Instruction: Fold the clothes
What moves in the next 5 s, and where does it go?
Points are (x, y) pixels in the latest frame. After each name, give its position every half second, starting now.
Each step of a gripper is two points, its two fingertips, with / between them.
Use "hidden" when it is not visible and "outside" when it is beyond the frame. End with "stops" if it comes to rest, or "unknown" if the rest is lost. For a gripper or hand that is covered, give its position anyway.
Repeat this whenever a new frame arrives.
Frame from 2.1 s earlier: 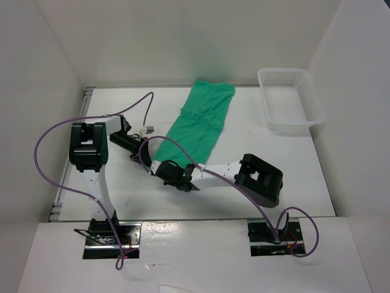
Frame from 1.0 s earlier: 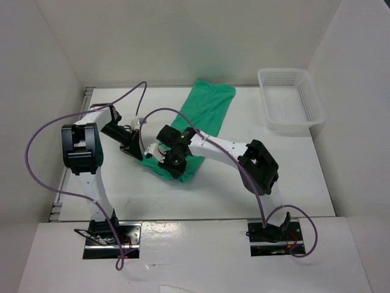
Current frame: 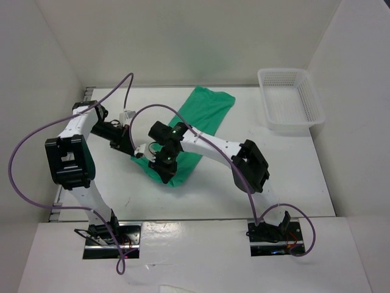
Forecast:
green shirt: (188, 136) (188, 137) (185, 141) (182, 144) (182, 144) (180, 145) (178, 147) (171, 149) (169, 149) (169, 149) (171, 153)
robot's left gripper: (136, 155)/(136, 155) (135, 157)/(135, 157) (129, 162)/(130, 162) (118, 169)/(124, 169) (127, 164)/(132, 165) (133, 172)/(136, 172) (124, 179)/(124, 179) (116, 181)/(116, 181) (114, 177)/(114, 177) (112, 170)/(112, 170) (109, 157)/(109, 157)
robot's right gripper: (165, 183)/(165, 182) (164, 185)/(164, 183) (163, 191)/(165, 182) (167, 182)/(173, 167) (183, 149)/(194, 137) (190, 141)/(203, 130) (189, 128)/(203, 118) (203, 116)/(218, 109) (215, 114)/(231, 109) (217, 125)/(233, 117) (227, 153)/(240, 140)

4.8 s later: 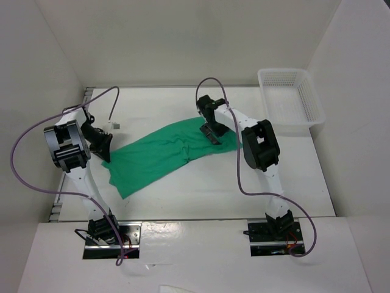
green shirt: (169, 151) (174, 156) (178, 161) (178, 161) (178, 161) (178, 161) (178, 161) (178, 161) (174, 129) (172, 105) (174, 104)
robot's left gripper: (110, 162)/(110, 162) (112, 151)/(112, 151) (116, 152)/(116, 152) (116, 153)/(116, 153) (116, 154)/(116, 154) (116, 154)/(116, 154) (115, 154)/(115, 154) (115, 152)/(115, 152) (110, 126)/(110, 126) (95, 82)/(95, 82) (107, 110)/(107, 110)
robot's right gripper: (221, 144)/(234, 132) (234, 165)/(246, 151) (220, 134)/(235, 123) (239, 132)/(247, 129) (238, 136)/(247, 132) (236, 137)/(243, 134) (235, 136)/(240, 134) (238, 138)/(238, 138) (238, 109)/(238, 109) (247, 89)/(247, 89) (249, 87)/(249, 87)

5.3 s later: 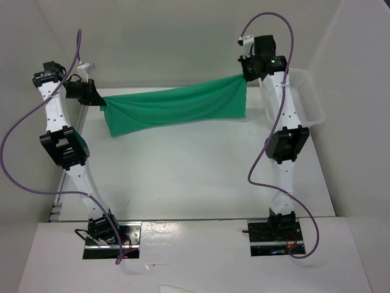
green shirt: (176, 106) (174, 91) (179, 99) (181, 100) (179, 117) (178, 134) (178, 153) (183, 157) (183, 157) (183, 157) (183, 152)
robot's left gripper: (106, 103)/(106, 103) (103, 80)/(103, 80) (114, 92)/(114, 92) (116, 91)/(116, 91) (112, 108)/(112, 108) (112, 152)/(112, 152) (109, 169)/(110, 169) (101, 156)/(109, 169) (116, 151)/(127, 160) (117, 156)/(128, 163) (116, 154)/(129, 160)
robot's right gripper: (245, 77)/(245, 77) (249, 62)/(249, 62) (247, 69)/(247, 69) (247, 68)/(247, 68) (245, 82)/(245, 82) (243, 118)/(243, 118) (253, 160)/(253, 160) (249, 146)/(255, 130) (230, 148)/(241, 137) (230, 159)/(242, 149) (231, 148)/(246, 141)

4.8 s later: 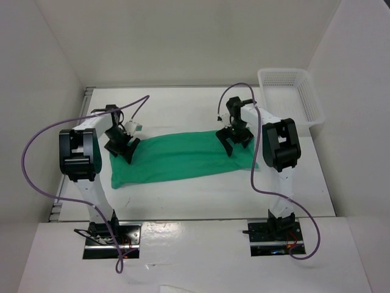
green shirt: (183, 157) (184, 145) (184, 136) (185, 136) (185, 136) (182, 137) (178, 138) (174, 138) (172, 139) (169, 141) (165, 143)
robot's left gripper: (117, 156)/(130, 162) (115, 141)/(128, 147) (104, 124)/(119, 128) (115, 145)/(125, 142) (123, 148)/(130, 144) (123, 151)/(123, 151) (110, 149)/(110, 149) (109, 151)/(109, 151) (108, 155)/(108, 155) (105, 157)/(105, 157) (102, 159)/(102, 159)
robot's right gripper: (230, 155)/(244, 147) (230, 136)/(245, 130) (230, 126)/(245, 120) (235, 125)/(250, 118) (238, 126)/(253, 119) (237, 127)/(252, 121) (235, 141)/(249, 137) (228, 138)/(242, 137) (222, 136)/(235, 134) (222, 134)/(233, 133) (221, 131)/(233, 130)

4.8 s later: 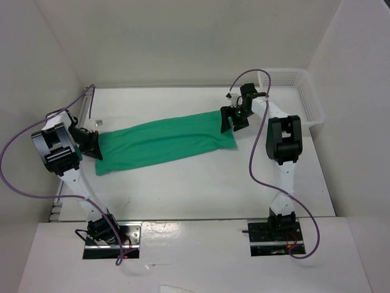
green shirt: (166, 142) (163, 144) (161, 146) (158, 148) (156, 150) (155, 150) (158, 149) (174, 141) (188, 134) stops
robot's left gripper: (102, 159)/(102, 159) (102, 159)/(102, 159) (102, 160)/(102, 160) (95, 165)/(95, 165) (93, 167)/(93, 167) (92, 167)/(92, 167) (93, 167)/(93, 167) (111, 155)/(111, 155) (129, 152)/(129, 152) (134, 152)/(142, 151) (126, 150)/(134, 149)
robot's right gripper: (221, 133)/(233, 131) (217, 131)/(229, 129) (210, 137)/(219, 137) (210, 139)/(217, 142) (211, 140)/(217, 143) (212, 147)/(212, 147) (215, 144)/(215, 144) (236, 132)/(236, 132) (247, 109)/(247, 109) (240, 109)/(240, 109) (237, 110)/(237, 110)

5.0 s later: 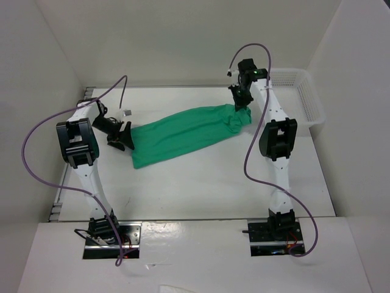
green shirt: (188, 133) (181, 135) (176, 136) (172, 137) (168, 138) (165, 140) (163, 142) (161, 143) (160, 144) stops
robot's left gripper: (126, 150)/(134, 149) (125, 150)/(134, 149) (125, 153)/(134, 152) (125, 154)/(134, 154) (123, 157)/(132, 155) (121, 157)/(130, 156) (121, 158)/(129, 157) (118, 160)/(127, 158) (118, 161)/(127, 160) (117, 163)/(126, 161) (113, 162)/(122, 160)
robot's right gripper: (237, 110)/(237, 110) (217, 113)/(217, 113) (204, 109)/(204, 109) (184, 110)/(184, 110) (172, 115)/(172, 115) (162, 121)/(162, 121) (154, 128)/(154, 128) (150, 132)/(150, 132) (146, 133)/(146, 133) (135, 146)/(141, 134) (127, 159)/(132, 146)

